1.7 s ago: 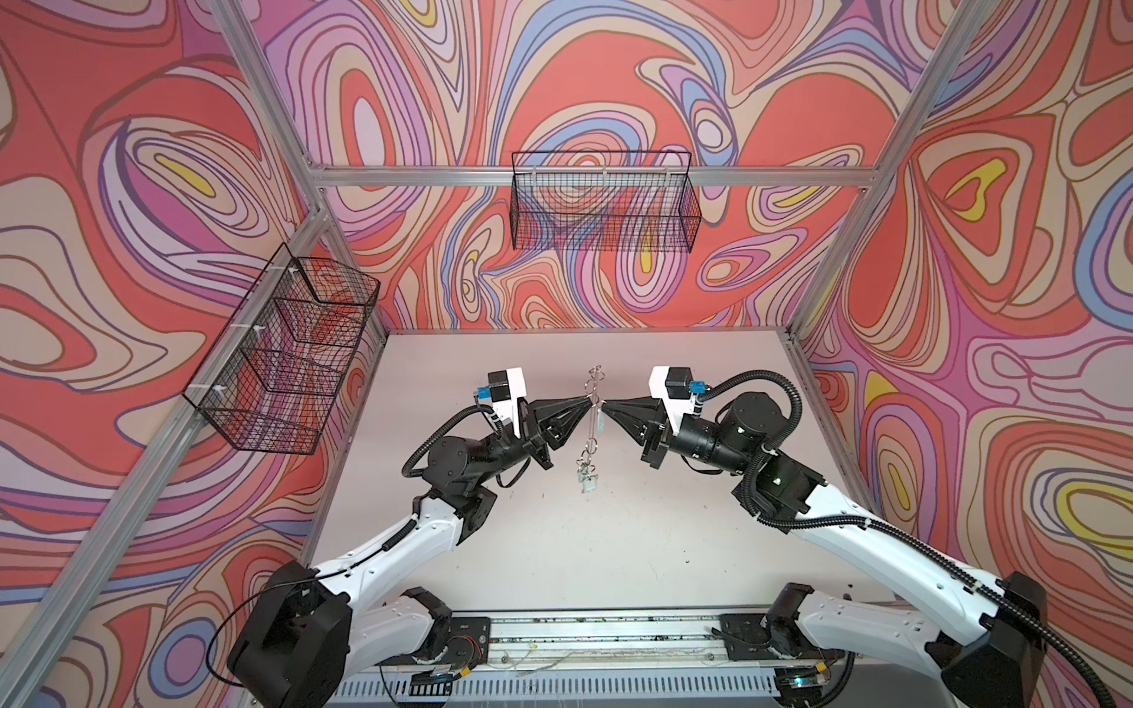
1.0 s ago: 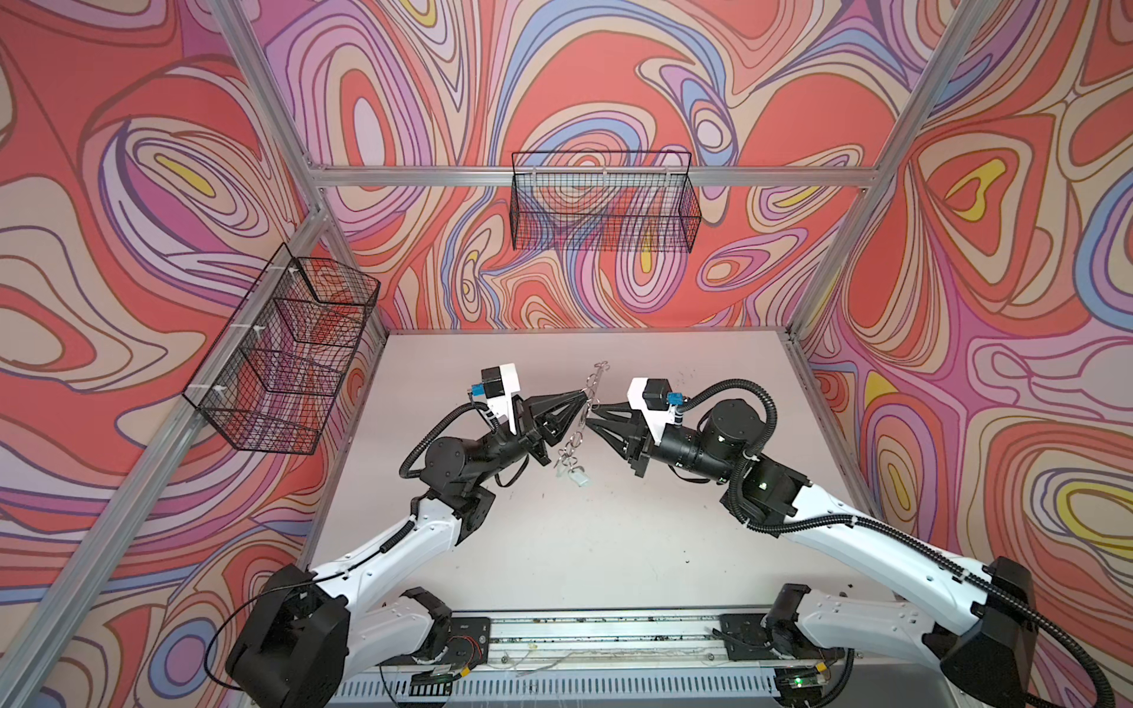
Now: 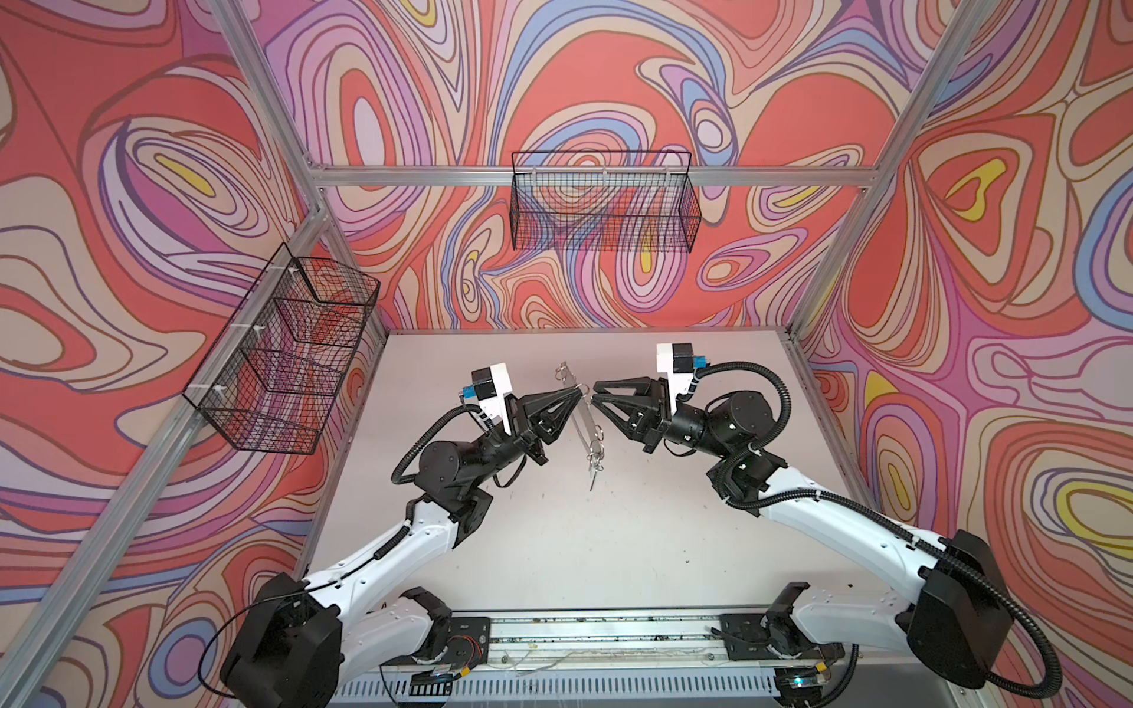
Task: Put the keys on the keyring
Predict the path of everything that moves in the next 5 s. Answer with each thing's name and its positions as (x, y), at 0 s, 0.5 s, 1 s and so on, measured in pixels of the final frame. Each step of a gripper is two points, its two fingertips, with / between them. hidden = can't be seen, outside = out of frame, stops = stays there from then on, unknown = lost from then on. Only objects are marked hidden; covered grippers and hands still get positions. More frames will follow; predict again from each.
large metal keyring with small rings: (582, 419) (582, 419) (581, 418) (581, 418) (581, 419) (582, 421) (581, 423) (589, 422) (583, 438) stops
key with teal tag: (588, 407) (587, 408) (587, 410) (586, 411) (587, 412) (589, 416) (588, 416) (596, 417) (591, 432) (589, 438) (587, 442)
key with pale green tag: (595, 478) (589, 478) (582, 478) (578, 479) (575, 480) (578, 482) (577, 483) (588, 478) (576, 493) (570, 499) (569, 501)
robot's left gripper: (579, 391)/(579, 392) (579, 391)/(579, 392) (580, 392)/(580, 393) (579, 391)/(579, 392) (580, 393)/(580, 394) (580, 395)/(580, 396) (581, 396)/(581, 397) (566, 386)/(568, 390) (574, 411)/(577, 417) (574, 425)/(576, 430) (574, 427)/(576, 432)
robot's right gripper: (593, 397)/(595, 387) (600, 389)/(601, 378) (586, 388)/(588, 379) (586, 393)/(588, 386) (587, 393)/(588, 387) (587, 395)/(587, 392) (586, 396)/(586, 396) (595, 402)/(595, 402) (589, 417)/(589, 417) (584, 427)/(584, 427) (582, 432)/(582, 432)

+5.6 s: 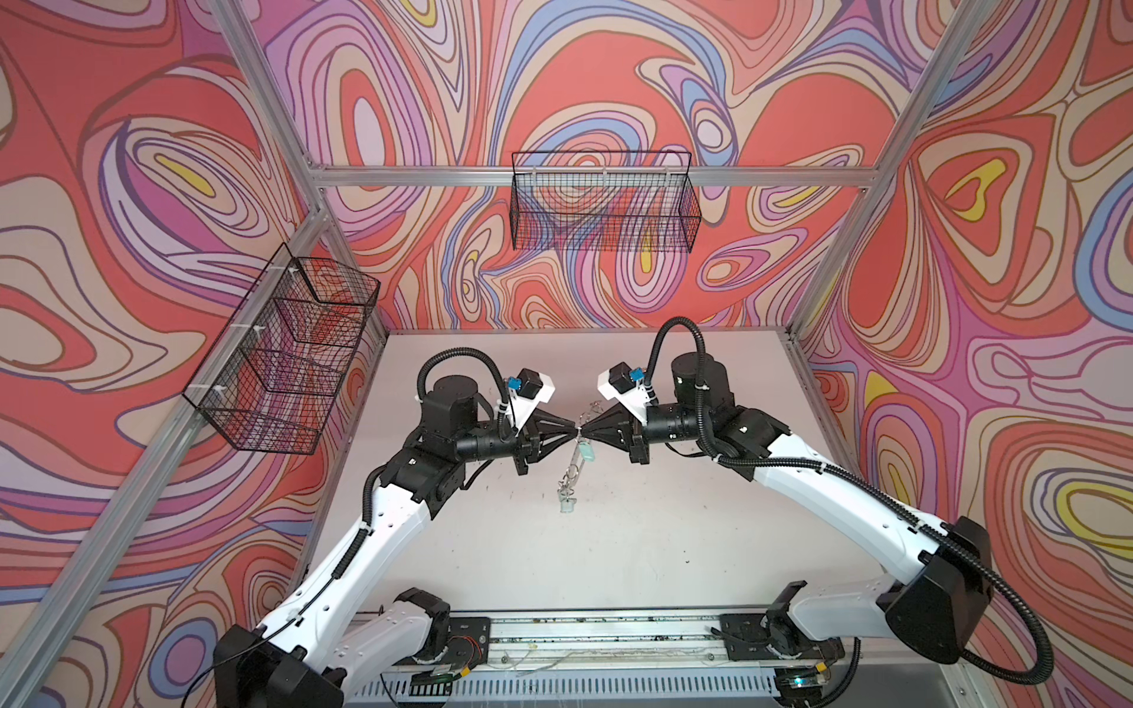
large metal keyring with small rings: (581, 450) (579, 448) (577, 449) (576, 451) (573, 445) (566, 421) (569, 419) (570, 419) (570, 419) (566, 421) (579, 423)
key with teal tag: (586, 446) (584, 444) (581, 444) (580, 444) (578, 439) (574, 411) (576, 405) (575, 405) (574, 411) (584, 416) (586, 412)
key with pale green tag: (566, 503) (566, 501) (568, 506) (567, 506) (573, 499) (584, 474) (595, 470) (591, 474) (566, 478) (559, 481) (605, 474)
robot's left gripper: (573, 426)/(576, 433) (570, 425)/(574, 433) (574, 427)/(577, 434) (577, 433)/(577, 433) (569, 420)/(570, 421) (563, 391)/(563, 392) (565, 394)/(566, 395) (566, 395)/(566, 395) (566, 395)/(567, 395) (576, 401)/(577, 401) (576, 398)/(576, 399)
robot's right gripper: (582, 432)/(582, 432) (581, 429)/(581, 429) (581, 431)/(581, 430) (580, 432)/(580, 432) (596, 424)/(599, 413) (591, 402)/(592, 394) (585, 390)/(585, 385) (581, 393)/(580, 391) (578, 397)/(578, 397) (568, 408)/(568, 408) (589, 403)/(590, 399)

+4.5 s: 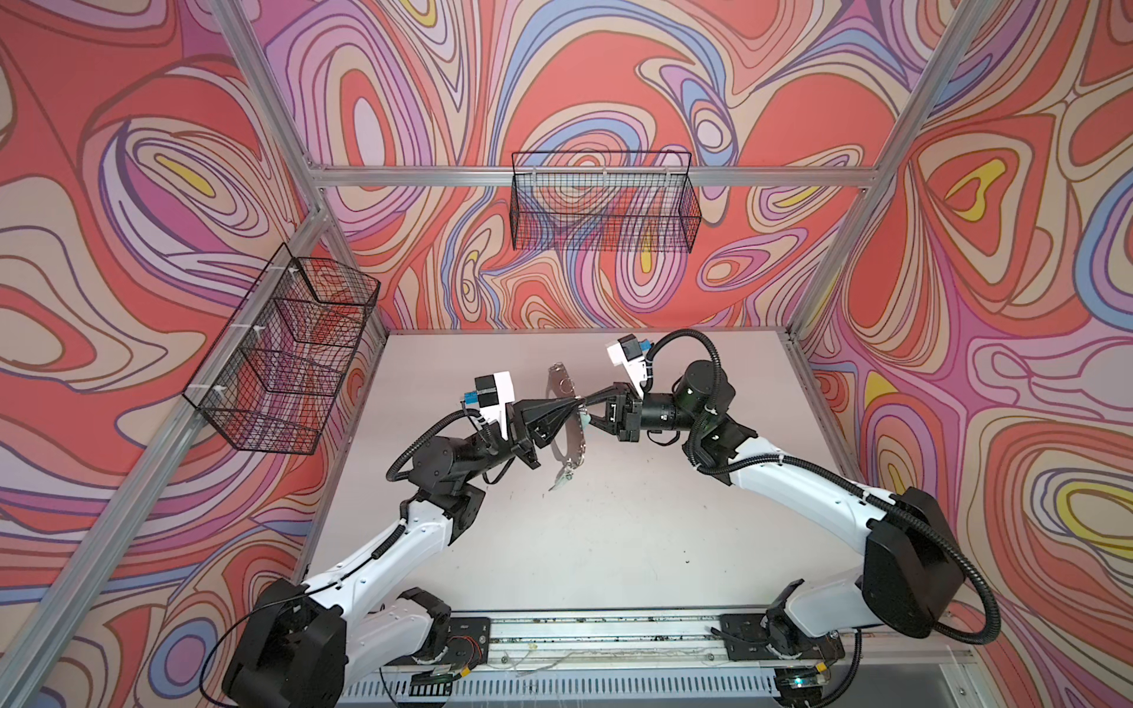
large metal keyring with small rings: (566, 421) (579, 423) (582, 420) (578, 422) (574, 427) (579, 442) (585, 451) (582, 459) (582, 461) (577, 449) (577, 438)
key with teal tag: (584, 416) (586, 412) (587, 419) (585, 420) (582, 425) (588, 436) (595, 447) (589, 458) (586, 458) (582, 443) (582, 432)
key with pale green tag: (559, 481) (605, 474) (581, 472) (572, 480) (552, 489) (563, 501) (583, 509) (580, 512) (592, 516) (597, 500) (592, 491)
robot's left gripper: (576, 401)/(577, 401) (576, 398)/(576, 399) (576, 398)/(576, 399) (578, 400)/(578, 400) (577, 399)/(578, 400) (573, 403)/(578, 412) (575, 437)/(577, 443) (576, 439)/(578, 445) (578, 446)/(578, 447) (573, 428)/(573, 429) (570, 409)/(570, 410)
robot's right gripper: (568, 408)/(568, 408) (589, 403)/(590, 399) (583, 405)/(584, 398) (583, 404)/(584, 398) (582, 403)/(582, 403) (586, 419)/(586, 419) (588, 437)/(588, 436) (584, 447)/(584, 447) (583, 447)/(583, 447) (597, 433)/(601, 423) (591, 418)/(594, 409)

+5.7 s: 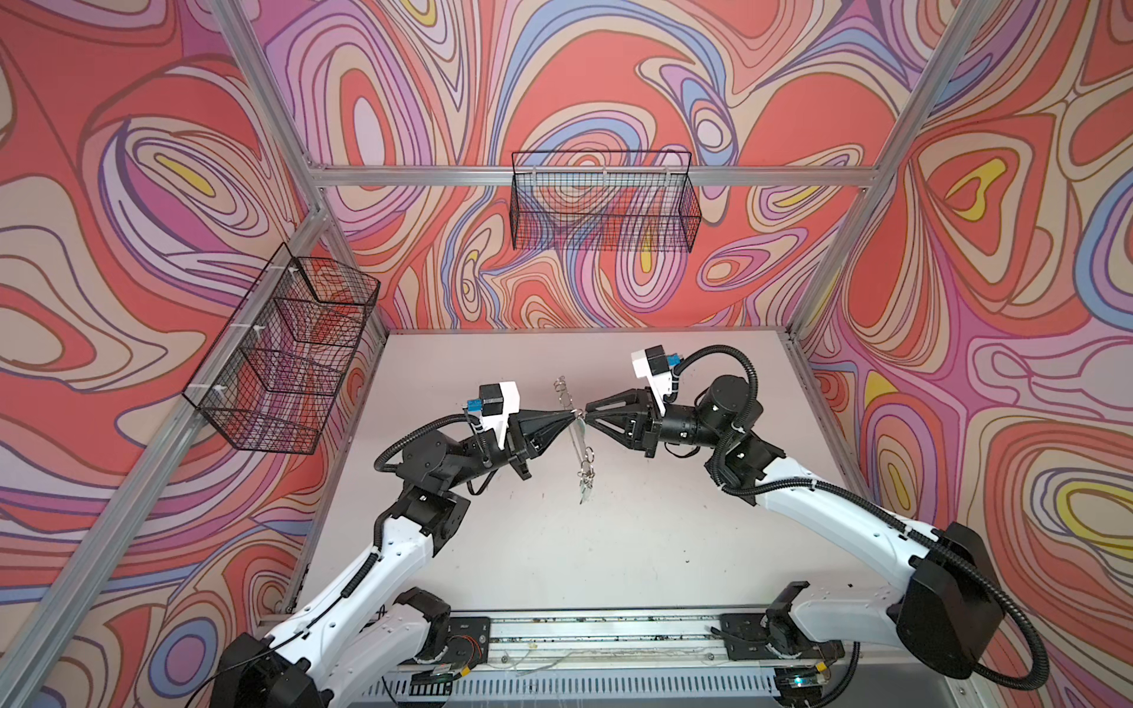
large metal keyring with small rings: (577, 434) (579, 437) (578, 437) (573, 433) (578, 434) (589, 438) (585, 437) (583, 439) (582, 440) (588, 453) (590, 459)
key with teal tag: (581, 427) (581, 427) (582, 427) (587, 427) (592, 424) (591, 425) (590, 431) (591, 435) (589, 438) (591, 448) (593, 455)
key with pale green tag: (584, 492) (589, 497) (584, 496) (572, 495) (595, 485) (610, 479) (584, 500) (577, 501) (590, 493) (606, 501) (606, 509)
robot's left gripper: (572, 415)/(573, 416) (573, 416)/(574, 417) (573, 416)/(574, 416) (579, 408)/(579, 409) (583, 414)/(583, 415) (582, 413)/(582, 414) (584, 414)/(584, 415) (585, 413)/(585, 414) (578, 414)/(580, 419) (580, 441)/(582, 446) (583, 444)/(584, 449)
robot's right gripper: (586, 417)/(587, 409) (587, 415)/(586, 411) (586, 415)/(586, 415) (583, 412)/(583, 411) (587, 415)/(587, 414) (598, 417)/(598, 408) (587, 419)/(588, 410) (587, 414)/(587, 414) (587, 426)/(587, 425) (595, 443)/(595, 443) (591, 447)/(591, 447)

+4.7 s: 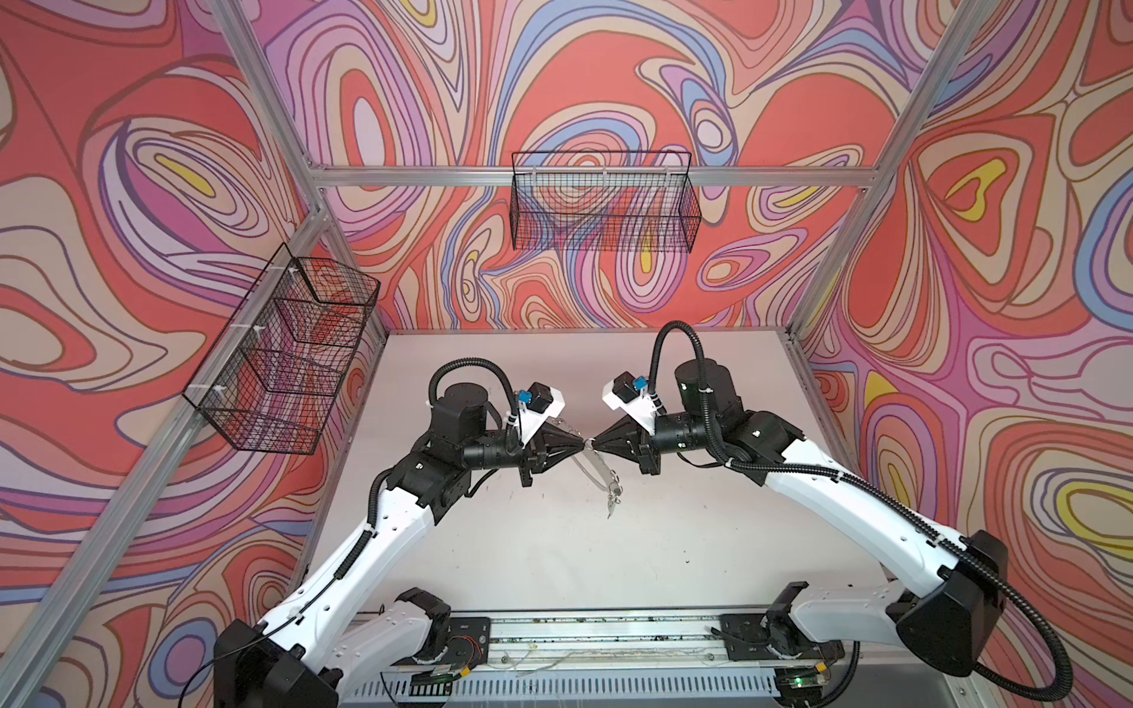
large metal keyring with small rings: (591, 458) (589, 459) (586, 460) (584, 434) (577, 430) (584, 423) (578, 431) (579, 428) (586, 426) stops
key with teal tag: (593, 453) (592, 456) (591, 458) (591, 428) (591, 419) stops
key with pale green tag: (612, 506) (601, 511) (589, 515) (572, 492) (551, 487) (597, 485) (570, 488) (558, 479) (571, 478) (582, 484) (584, 488)
robot's left gripper: (581, 442)/(583, 447) (584, 447)/(585, 448) (584, 447)/(585, 447) (583, 414)/(584, 415) (588, 406)/(588, 407) (586, 405)/(586, 406) (585, 405)/(586, 406) (587, 406)/(587, 407) (587, 406)/(587, 407) (588, 408)/(589, 409) (590, 415)/(590, 416)
robot's right gripper: (593, 445)/(593, 444) (588, 449)/(588, 449) (590, 446)/(591, 439) (594, 436)/(597, 426) (584, 428)/(586, 421) (610, 417)/(611, 410) (600, 418)/(601, 407) (582, 430)/(587, 418) (585, 423)/(585, 423) (592, 424)/(593, 424) (601, 415)/(601, 415)

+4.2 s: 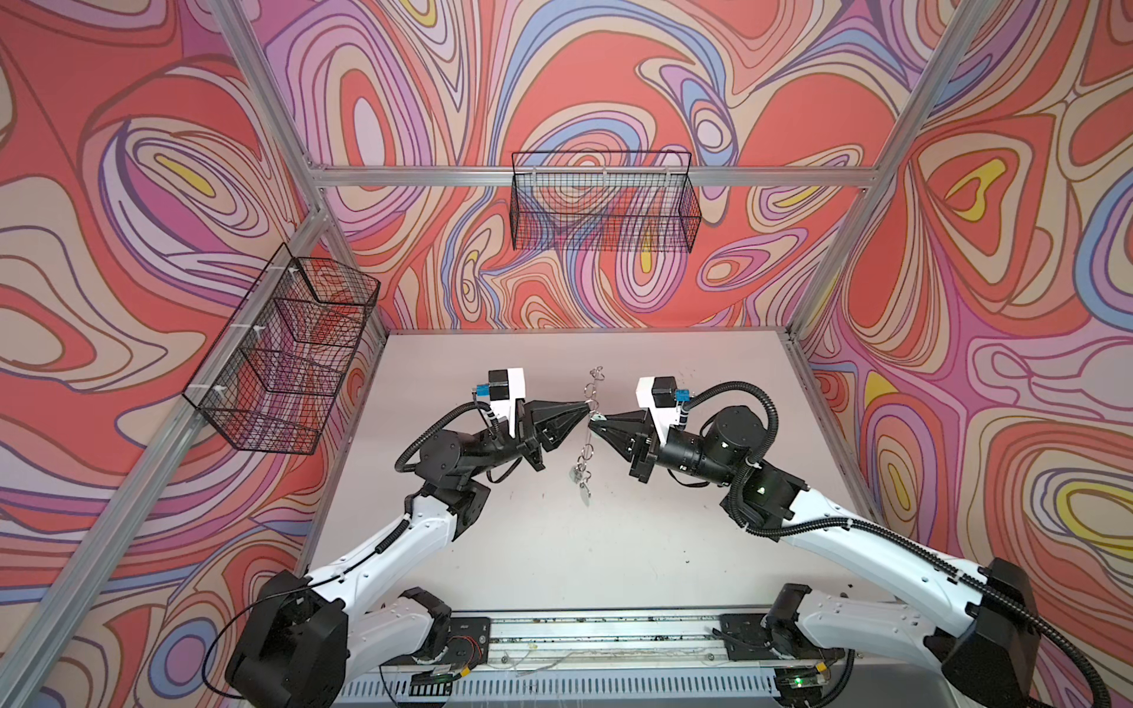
key with teal tag: (597, 418) (597, 418) (597, 418) (597, 418) (598, 413) (601, 414) (602, 412) (602, 409) (602, 410) (605, 407) (613, 397)
key with pale green tag: (581, 481) (582, 486) (584, 490) (586, 494) (589, 492) (608, 496) (623, 483) (632, 470) (624, 476) (624, 471) (636, 453)
robot's left gripper: (588, 407)/(588, 408) (587, 411)/(588, 411) (590, 416)/(590, 417) (589, 413)/(589, 414) (590, 417)/(591, 417) (588, 423)/(589, 424) (588, 424)/(588, 425) (589, 420)/(590, 421) (586, 419)/(586, 420) (579, 412)/(591, 434) (576, 411)/(589, 433)
robot's right gripper: (590, 423)/(590, 422) (597, 422)/(597, 422) (600, 413)/(601, 413) (592, 426)/(592, 425) (594, 418)/(594, 417) (598, 416)/(598, 415) (603, 419)/(603, 419) (599, 412)/(599, 412) (601, 415)/(601, 414) (604, 411)/(604, 411) (612, 398)/(612, 397)

